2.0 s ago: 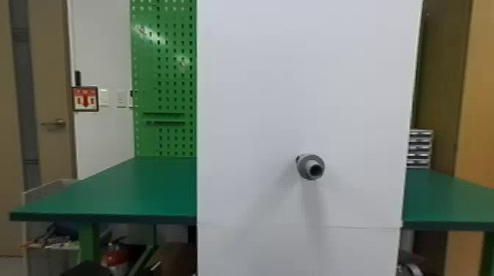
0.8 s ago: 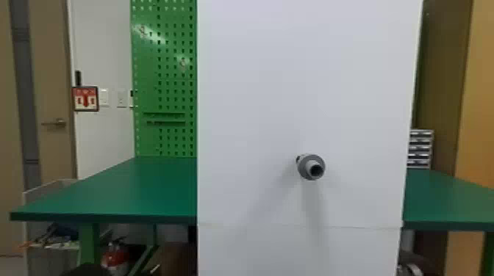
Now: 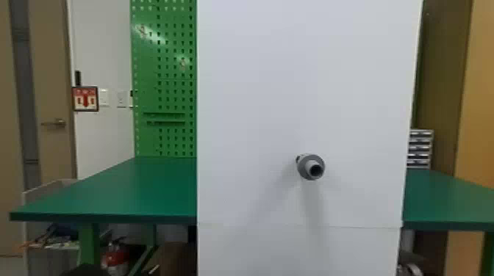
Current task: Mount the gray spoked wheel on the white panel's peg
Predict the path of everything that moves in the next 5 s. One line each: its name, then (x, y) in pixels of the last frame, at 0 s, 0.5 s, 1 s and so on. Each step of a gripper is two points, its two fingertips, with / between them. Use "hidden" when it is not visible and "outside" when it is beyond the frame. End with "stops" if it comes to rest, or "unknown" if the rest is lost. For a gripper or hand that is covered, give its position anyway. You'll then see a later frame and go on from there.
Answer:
gray spoked wheel: hidden (295, 275) (291, 263) (290, 241) (297, 218) (309, 201) (320, 183) (322, 175) (318, 173) stops
robot's right gripper: outside outside (342, 246)/(348, 246) (342, 219)/(347, 219) (349, 194)/(354, 193) (365, 172)/(371, 172) (374, 163)/(380, 163) (372, 158)/(378, 158) (368, 158)/(373, 157) stops

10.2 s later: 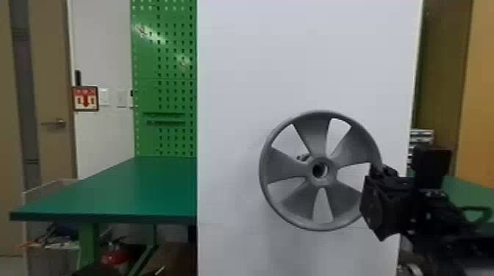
robot's right gripper: (362, 159)/(367, 159) (359, 163)/(364, 163) (360, 162)/(364, 162) (356, 162)/(361, 162) (356, 161)/(361, 161) (360, 161)/(364, 161) (360, 162)/(364, 162) (349, 164)/(377, 166) (344, 168)/(384, 170) (338, 171)/(379, 174) (326, 203)/(368, 204)

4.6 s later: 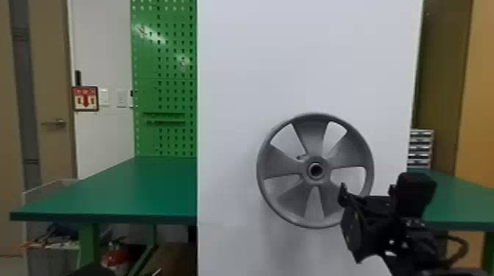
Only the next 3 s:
robot's right gripper: (335, 175)/(376, 177) (325, 210)/(367, 211) (320, 253)/(364, 255) outside outside outside outside

